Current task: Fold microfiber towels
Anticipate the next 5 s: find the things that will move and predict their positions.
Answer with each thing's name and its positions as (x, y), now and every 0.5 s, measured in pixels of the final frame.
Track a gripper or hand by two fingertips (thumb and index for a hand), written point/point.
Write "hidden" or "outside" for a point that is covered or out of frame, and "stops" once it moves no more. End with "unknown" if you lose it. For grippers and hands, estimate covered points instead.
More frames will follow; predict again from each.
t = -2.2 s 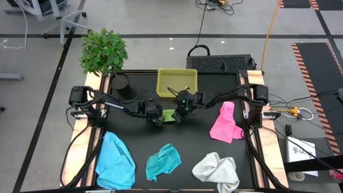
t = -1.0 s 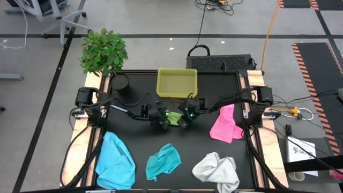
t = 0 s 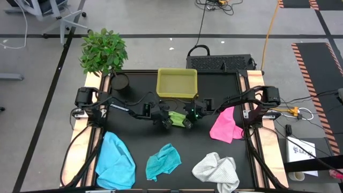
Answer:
green microfiber towel: (176, 119) (177, 119) (177, 119) (177, 120) (178, 120) (179, 120) (179, 120) (180, 120) (179, 116) (178, 112) (177, 107)
left gripper: (170, 120)/(170, 117) (173, 117)/(173, 113) (168, 124)/(169, 120) (168, 123)/(168, 119) (170, 120)/(171, 112) (171, 123)/(171, 116) (171, 124)/(171, 118) (171, 123)/(171, 118) (170, 120)/(170, 113) (168, 115)/(168, 108) (166, 110)/(166, 102)
right gripper: (184, 121)/(184, 117) (184, 121)/(184, 117) (184, 121)/(184, 117) (184, 123)/(185, 119) (185, 123)/(186, 119) (185, 123)/(186, 119) (188, 121)/(189, 115) (187, 122)/(188, 117) (186, 119)/(186, 115) (185, 115)/(186, 112) (185, 112)/(185, 109)

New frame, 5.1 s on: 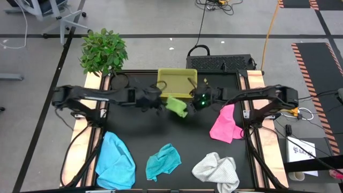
green microfiber towel: (176, 106) (174, 82) (170, 77) (173, 85) (183, 88) (189, 85) (189, 85) (185, 81) stops
left gripper: (166, 109)/(166, 101) (160, 103)/(161, 96) (158, 100)/(159, 94) (158, 100)/(159, 94) (157, 99)/(158, 95) (157, 100)/(158, 95) (157, 100)/(158, 95) (156, 99)/(158, 93) (156, 97)/(157, 91) (160, 97)/(161, 92) (168, 99)/(169, 95)
right gripper: (184, 111)/(185, 108) (181, 88)/(181, 86) (176, 81)/(176, 79) (180, 88)/(180, 86) (189, 91)/(189, 88) (195, 87)/(194, 84) (195, 88)/(194, 85) (191, 87)/(190, 84) (189, 89)/(188, 86) (189, 89)/(188, 86) (191, 88)/(190, 83)

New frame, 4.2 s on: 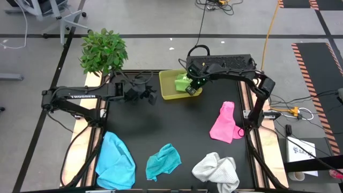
left gripper: (155, 96)/(157, 91) (163, 98)/(164, 93) (171, 99)/(172, 96) (173, 95)/(174, 92) (173, 90)/(175, 86) (170, 94)/(171, 91) (165, 97)/(167, 94) stops
right gripper: (188, 90)/(186, 87) (190, 89)/(189, 85) (191, 88)/(191, 82) (192, 87)/(192, 82) (192, 87)/(192, 82) (184, 89)/(184, 83) (181, 91)/(180, 86) (182, 93)/(180, 89) (182, 92)/(180, 89) (183, 91)/(181, 87) (185, 86)/(183, 83)

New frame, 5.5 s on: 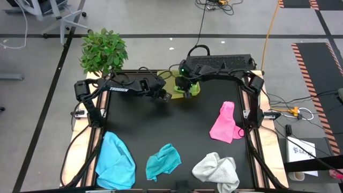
green microfiber towel: (186, 84) (187, 84) (189, 83) (191, 82) (192, 81) stops
right gripper: (182, 92)/(178, 88) (184, 93)/(181, 90) (186, 91)/(183, 89) (189, 88)/(186, 87) (193, 84)/(190, 83) (195, 82)/(192, 81) (195, 81)/(192, 80) (194, 83)/(191, 81) (194, 83)/(191, 81) (194, 84)/(192, 82) (192, 85)/(189, 83)
hand on the right: outside (198, 190)/(195, 182) (202, 188)/(197, 178) (207, 186)/(202, 175) (211, 186)/(206, 174) (213, 187)/(209, 177) (214, 190)/(212, 183) (213, 192)/(213, 187) outside outside outside

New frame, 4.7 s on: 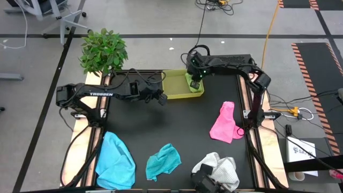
light blue microfiber towel: (115, 163) (115, 163) (115, 163) (115, 163) (115, 163) (115, 163) (115, 163) (120, 157) (126, 150) (140, 140) (159, 129)
left gripper: (160, 101)/(163, 93) (160, 101)/(163, 93) (159, 101)/(162, 93) (158, 110)/(161, 103) (150, 123)/(154, 117) (137, 136)/(143, 131) (124, 149)/(132, 144) (130, 144)/(136, 140) (140, 134)/(143, 131) (150, 125)/(151, 123) (158, 117)/(160, 114)
right gripper: (195, 85)/(192, 83) (190, 85)/(187, 83) (190, 84)/(187, 82) (191, 84)/(187, 79) (190, 87)/(186, 81) (189, 91)/(185, 83) (187, 94)/(183, 86) (188, 103)/(184, 96) (189, 114)/(185, 108) (189, 126)/(185, 121) (189, 139)/(185, 135)

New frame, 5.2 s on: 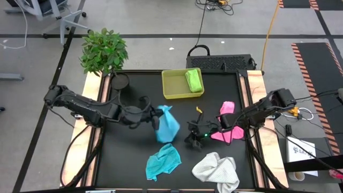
light blue microfiber towel: (167, 125) (166, 122) (166, 119) (166, 116) (166, 116) (163, 114) (159, 110) stops
white waffle towel: (217, 171) (217, 171) (217, 171) (221, 168) (234, 155) (233, 154) (233, 154) (233, 154) (233, 154) (238, 153) (238, 153)
pink microfiber towel: (226, 124) (226, 124) (226, 124) (226, 124) (227, 121) (228, 121) (228, 121) (228, 121) (228, 121) (229, 118) (229, 118)
teal microfiber towel: (163, 161) (163, 161) (163, 161) (163, 161) (163, 161) (163, 161) (163, 161) (163, 161) (178, 158) (214, 150) (216, 149)
left gripper: (162, 114)/(163, 111) (161, 111)/(162, 109) (161, 109)/(162, 106) (160, 107)/(161, 105) (160, 107)/(161, 105) (158, 104)/(159, 102) (153, 99)/(154, 97) (152, 100)/(153, 98) (152, 101)/(152, 98) (152, 101)/(152, 98) (153, 94)/(153, 91)
right gripper: (189, 145)/(185, 140) (196, 152)/(192, 147) (203, 159)/(198, 154) (212, 161)/(207, 156) (216, 146)/(212, 141) (198, 138)/(194, 134) (179, 143)/(175, 140) (171, 153)/(168, 149) (188, 152)/(184, 148) (221, 146)/(217, 141) (199, 127)/(196, 123)

